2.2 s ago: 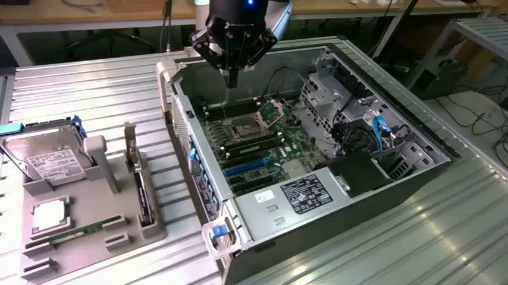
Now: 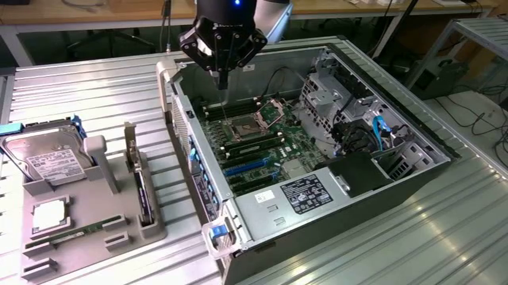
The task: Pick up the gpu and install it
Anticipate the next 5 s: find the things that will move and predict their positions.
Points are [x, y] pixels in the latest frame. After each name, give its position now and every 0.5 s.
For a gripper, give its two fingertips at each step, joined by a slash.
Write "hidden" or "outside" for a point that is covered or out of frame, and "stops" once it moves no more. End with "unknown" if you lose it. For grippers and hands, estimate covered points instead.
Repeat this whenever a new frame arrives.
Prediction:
gripper: [222, 86]/[221, 86] [219, 86]/[218, 86] [216, 87]/[215, 87] [213, 87]/[213, 87] [211, 88]/[211, 88] [208, 88]/[208, 88] [206, 89]/[205, 89] [203, 89]/[203, 89] [201, 90]/[200, 90] [198, 90]/[198, 90] [195, 91]/[195, 91]

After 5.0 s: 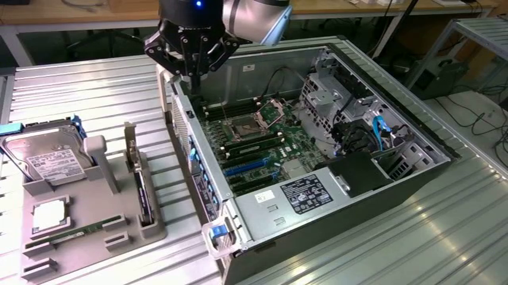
gripper: [195, 91]/[195, 91] [192, 91]/[191, 92] [189, 92]/[189, 92] [186, 93]/[186, 93] [184, 93]/[183, 93] [181, 94]/[181, 94] [179, 94]/[179, 95] [177, 95]/[177, 95] [175, 95]/[175, 95] [172, 96]/[172, 96] [170, 97]/[170, 97]

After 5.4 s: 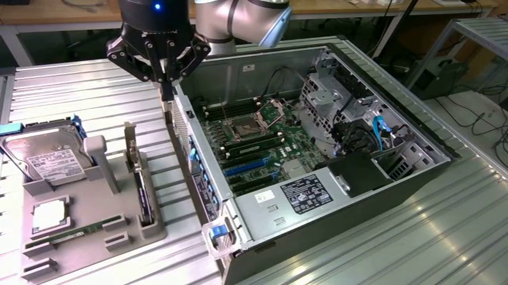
gripper: [169, 97]/[168, 97] [166, 98]/[165, 98] [163, 98]/[162, 98] [160, 99]/[160, 99] [157, 100]/[156, 100] [154, 101]/[154, 101] [151, 101]/[151, 101] [148, 102]/[148, 102] [145, 103]/[145, 103] [142, 105]/[142, 105] [138, 108]/[138, 108]

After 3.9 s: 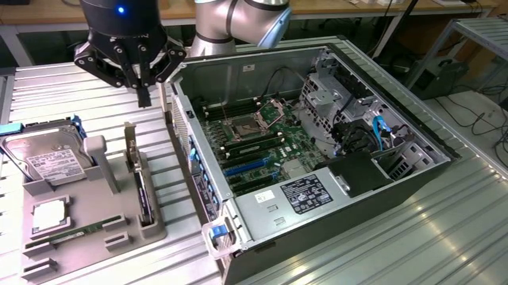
gripper: [146, 103]/[145, 103] [143, 105]/[142, 105] [139, 108]/[139, 108] [135, 110]/[135, 110] [129, 112]/[128, 113] [125, 114]/[124, 114] [122, 116]/[122, 116] [120, 117]/[119, 117] [118, 119]/[117, 119] [117, 122]/[116, 122] [116, 123]/[115, 123]

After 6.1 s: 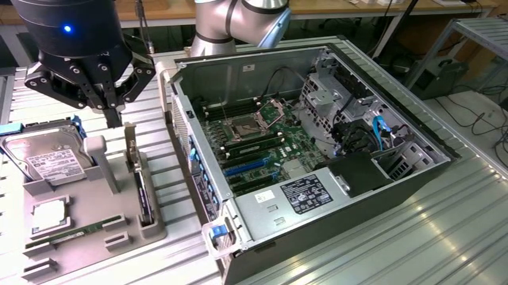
gripper: [116, 123]/[115, 123] [125, 121]/[106, 124] [133, 119]/[97, 125] [139, 116]/[89, 124] [140, 117]/[90, 125] [141, 118]/[92, 125] [141, 118]/[92, 125] [142, 118]/[93, 125] [144, 122]/[95, 129] [146, 128]/[98, 135] [147, 132]/[100, 139]

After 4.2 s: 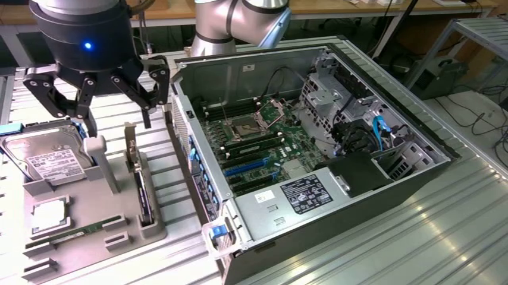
gripper: [145, 124]/[97, 132] [146, 129]/[99, 137] [147, 134]/[101, 141] [148, 136]/[102, 143] [148, 136]/[102, 144] [147, 137]/[101, 145] [147, 138]/[101, 146] [146, 140]/[101, 147] [147, 142]/[101, 149] [147, 144]/[102, 151] [147, 146]/[103, 154]

